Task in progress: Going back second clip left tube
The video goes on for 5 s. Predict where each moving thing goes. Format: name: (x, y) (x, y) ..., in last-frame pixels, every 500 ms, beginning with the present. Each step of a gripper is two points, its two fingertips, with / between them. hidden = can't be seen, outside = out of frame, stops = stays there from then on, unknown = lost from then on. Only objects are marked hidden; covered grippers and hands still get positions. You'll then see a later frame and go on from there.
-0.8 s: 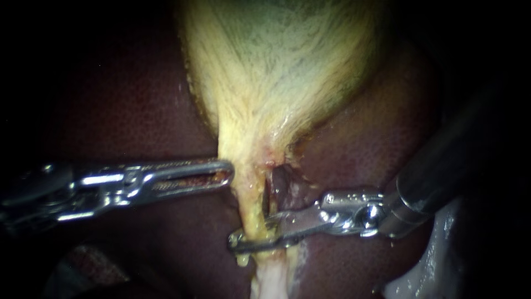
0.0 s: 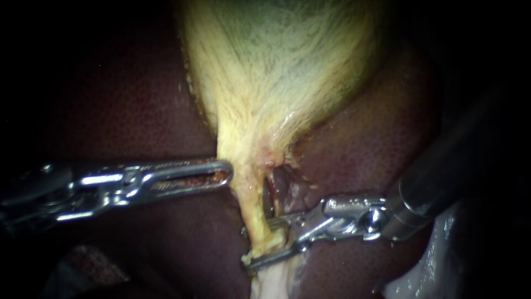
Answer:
pale plastic surgical clip: (265, 251) (261, 255) (256, 258) (262, 255) (268, 252) (268, 251) (255, 251) (256, 250) (251, 251) (251, 252) (254, 247)
right gripper: (243, 233)/(245, 267) (237, 230)/(243, 271) (231, 228)/(241, 275) (236, 226)/(245, 271) (242, 225)/(250, 267) (244, 226)/(249, 266) (234, 226)/(237, 268) (232, 222)/(241, 268) (222, 222)/(235, 270) (224, 221)/(234, 269) (227, 231)/(235, 276)

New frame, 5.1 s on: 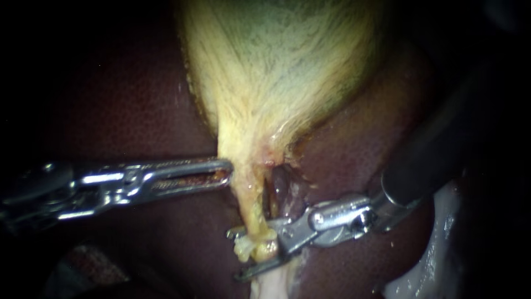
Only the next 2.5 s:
pale plastic surgical clip: (255, 246) (258, 238) (256, 237) (255, 236) (258, 234) (260, 234)
yellowish duct tube: (251, 210) (251, 206) (251, 206) (252, 206) (259, 205) (265, 205)
left gripper: (232, 167)/(231, 175) (231, 167)/(231, 175) (230, 167)/(229, 175) (231, 166)/(230, 175) (246, 164)/(245, 173) (265, 164)/(265, 172)
right gripper: (227, 233)/(236, 278) (235, 215)/(246, 262) (272, 195)/(279, 243) (303, 174)/(307, 225) (314, 171)/(320, 223) (315, 172)/(321, 224)

